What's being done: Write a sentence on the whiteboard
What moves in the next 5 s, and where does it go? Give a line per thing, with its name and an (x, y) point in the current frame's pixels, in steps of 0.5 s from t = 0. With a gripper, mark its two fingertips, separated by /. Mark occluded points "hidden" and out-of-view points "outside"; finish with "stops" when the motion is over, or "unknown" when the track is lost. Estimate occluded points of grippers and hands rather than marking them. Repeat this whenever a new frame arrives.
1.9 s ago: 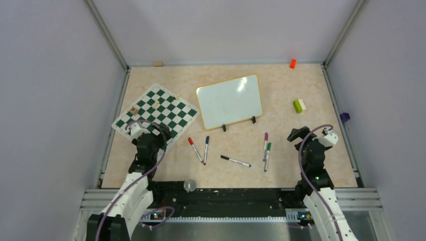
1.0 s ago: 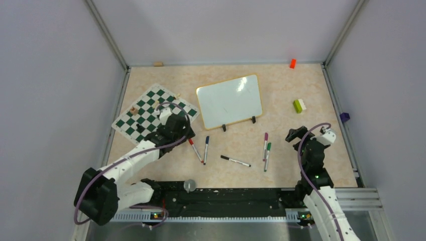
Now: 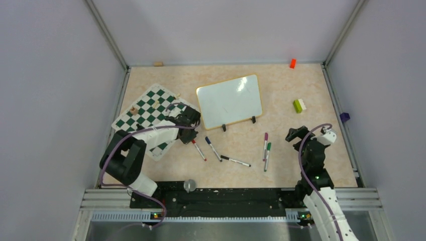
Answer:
red marker: (200, 150) (198, 146) (205, 139) (209, 135) (211, 133) (211, 133) (217, 136) (232, 138) (239, 142) (235, 142) (232, 142)
red marker cap: (194, 141) (191, 137) (197, 130) (201, 127) (202, 126) (202, 126) (191, 122) (190, 130) (205, 130) (208, 131) hidden
robot's left gripper: (192, 139)/(192, 139) (189, 134)/(189, 134) (195, 128)/(195, 128) (199, 125)/(199, 125) (200, 125)/(200, 125) (199, 125)/(199, 125) (188, 121)/(188, 121) (185, 133)/(185, 133) (182, 145)/(186, 139) (186, 134)/(200, 128) (208, 130)/(214, 141)
robot's right gripper: (291, 129)/(306, 139) (260, 123)/(275, 123) (216, 140)/(230, 134) (206, 130)/(216, 127) (206, 130)/(211, 129) (209, 130)/(210, 130) (216, 135)/(217, 134) (234, 137)/(235, 137) (239, 140)/(240, 140) (236, 141)/(237, 141) (227, 139)/(228, 139)

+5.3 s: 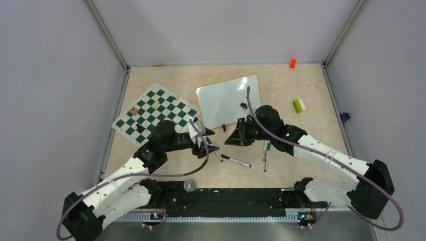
red marker: (230, 142) (228, 144) (228, 144) (227, 144) (227, 144) (228, 144) (245, 140) (262, 136) (268, 126) (268, 120) (266, 124)
robot's left gripper: (215, 134)/(219, 147) (222, 140)/(223, 152) (221, 143)/(222, 148) (221, 147)/(221, 147) (220, 147)/(220, 147) (220, 143)/(221, 147) (200, 128)/(211, 134) (183, 129)/(196, 128) (183, 98)/(197, 92) (182, 107)/(196, 102) (182, 127)/(194, 123)
robot's right gripper: (226, 142)/(227, 142) (225, 143)/(226, 143) (224, 143)/(225, 143) (222, 144)/(225, 143) (221, 145)/(224, 145) (223, 145)/(224, 144) (245, 137)/(247, 137) (258, 134)/(259, 134) (269, 117)/(271, 117) (270, 115)/(272, 115) (263, 122)/(264, 122)

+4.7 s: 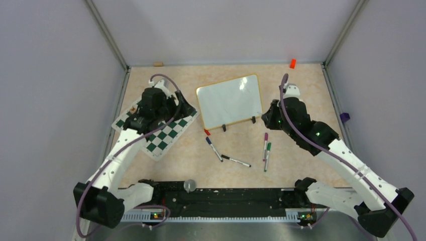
whiteboard with yellow frame: (230, 101) (230, 101) (230, 101) (230, 101) (230, 101) (230, 101) (230, 101) (230, 101) (230, 101) (235, 106) (239, 112)
red marker: (268, 120) (266, 127) (264, 126) (262, 125) (259, 121) (256, 118) stops
robot's left gripper: (181, 114)/(194, 109) (182, 129)/(195, 127) (182, 129)/(195, 127) (179, 125)/(194, 122) (185, 119)/(198, 119) (191, 108)/(200, 111) (196, 104)/(202, 107) (199, 101)/(203, 103) (204, 103)/(204, 103) (208, 102)/(208, 102) (212, 107)/(212, 107)
robot's right gripper: (264, 116)/(266, 116) (263, 123)/(264, 123) (263, 124)/(265, 124) (259, 122)/(261, 121) (256, 118)/(258, 117) stops

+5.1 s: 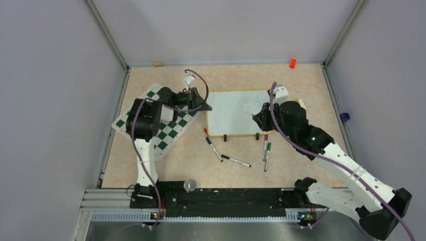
red marker: (256, 117) (258, 114) (261, 112) (265, 116) (263, 118) (257, 117) (250, 115) hidden hidden hidden hidden
robot's right gripper: (255, 116)/(256, 116) (255, 112)/(256, 112) (260, 107)/(262, 107) (264, 111)/(265, 111) (263, 119)/(264, 119) (261, 115)/(262, 115) (251, 116)/(252, 116) (237, 110)/(239, 110) (224, 107)/(226, 106) (216, 103)/(218, 103) (214, 103)/(215, 102)

